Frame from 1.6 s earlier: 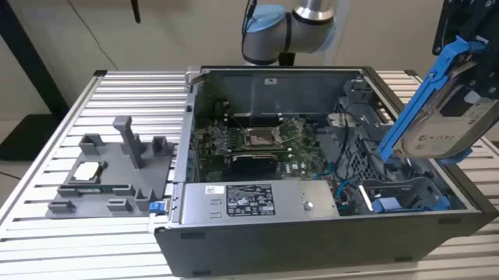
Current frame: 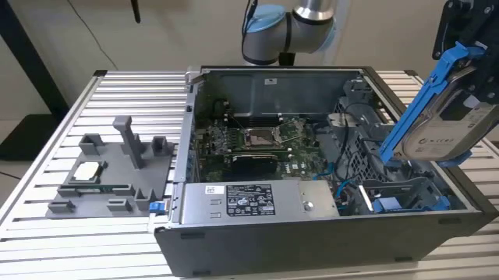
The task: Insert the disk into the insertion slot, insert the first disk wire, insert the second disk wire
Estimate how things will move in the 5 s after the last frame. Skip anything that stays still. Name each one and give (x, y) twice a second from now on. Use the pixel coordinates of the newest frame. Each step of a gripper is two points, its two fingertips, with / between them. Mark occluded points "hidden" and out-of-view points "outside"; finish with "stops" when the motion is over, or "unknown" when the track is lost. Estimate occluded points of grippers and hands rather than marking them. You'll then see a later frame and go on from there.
hard disk in blue caddy: (455, 111) (454, 118) (452, 125) (448, 131) (444, 137) (439, 142) (435, 148) (431, 152) (426, 156) (422, 159) (419, 162)
gripper: (436, 105)/(448, 117) (435, 112)/(448, 124) (433, 120)/(445, 133) (430, 127)/(443, 140) (429, 131)/(440, 144) (425, 136)/(436, 150) (421, 141)/(432, 155) (416, 145)/(427, 158) (412, 147)/(423, 160) (411, 150)/(421, 163) (407, 154)/(417, 167)

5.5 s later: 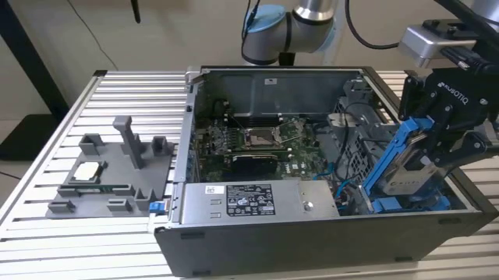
hard disk in blue caddy: (416, 163) (399, 188) (389, 203) stops
gripper: (403, 155)/(412, 168) (400, 156)/(409, 169) (400, 152)/(412, 169) (403, 148)/(416, 165) (403, 144)/(416, 160) (400, 141)/(413, 157) (398, 142)/(409, 158) (395, 138)/(406, 154) (395, 139)/(405, 154) (396, 143)/(401, 151) (396, 144)/(400, 150)

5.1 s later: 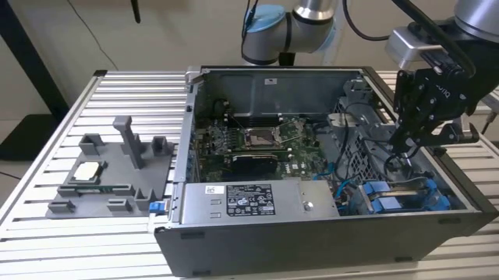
black disk wire: (382, 143) (382, 144) (382, 145) (382, 146) (383, 147) (385, 149) (387, 151) (389, 153) (391, 155) stops
gripper: (397, 145)/(400, 149) (396, 146)/(399, 151) (396, 147)/(399, 152) (396, 147)/(399, 152) (397, 151)/(400, 155) (403, 154)/(406, 159) (407, 161)/(410, 166) (411, 168)/(414, 173) (413, 173)/(416, 178) stops

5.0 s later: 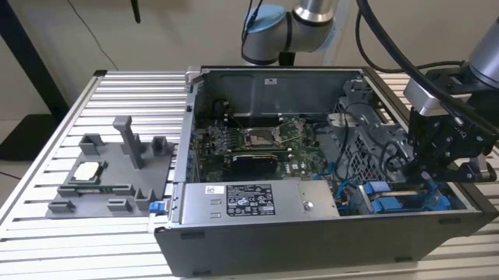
gripper: (412, 176)/(415, 181) (411, 178)/(415, 183) (411, 177)/(414, 182) (411, 176)/(414, 181) (411, 177)/(414, 182) (410, 179)/(414, 183) (410, 180)/(413, 185) (409, 179)/(413, 186) (413, 171)/(419, 180) (420, 162)/(427, 171) (428, 151)/(435, 160)

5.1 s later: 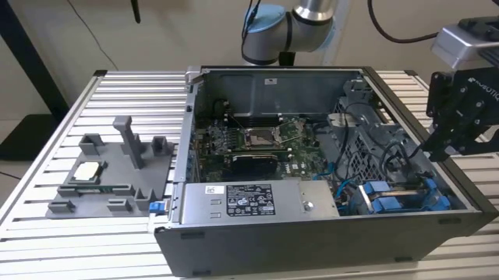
gripper: (429, 150)/(436, 159) (430, 148)/(437, 157) (437, 146)/(444, 154) (441, 144)/(449, 152) (445, 143)/(452, 152) (442, 144)/(449, 152) (439, 144)/(446, 152) (437, 144)/(444, 152) (436, 147)/(441, 153) stops

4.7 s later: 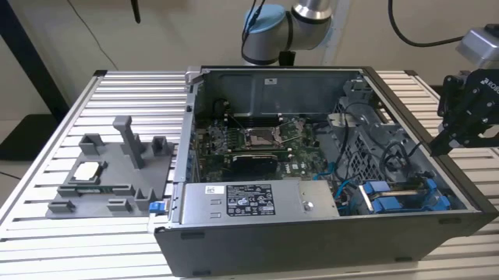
black disk wire: (405, 157) (400, 156) (396, 155) (392, 154) (388, 152) (384, 153) (383, 153) (383, 153) (382, 153) (379, 153) (378, 156)
gripper: (437, 148)/(439, 151) (435, 147)/(437, 150) (427, 146)/(430, 149) (419, 145)/(421, 148) (406, 145)/(408, 149) (398, 146)/(400, 149) (398, 146)/(400, 149) (398, 146)/(400, 149) (397, 146)/(399, 149) (391, 147)/(393, 150) (390, 151)/(392, 155)

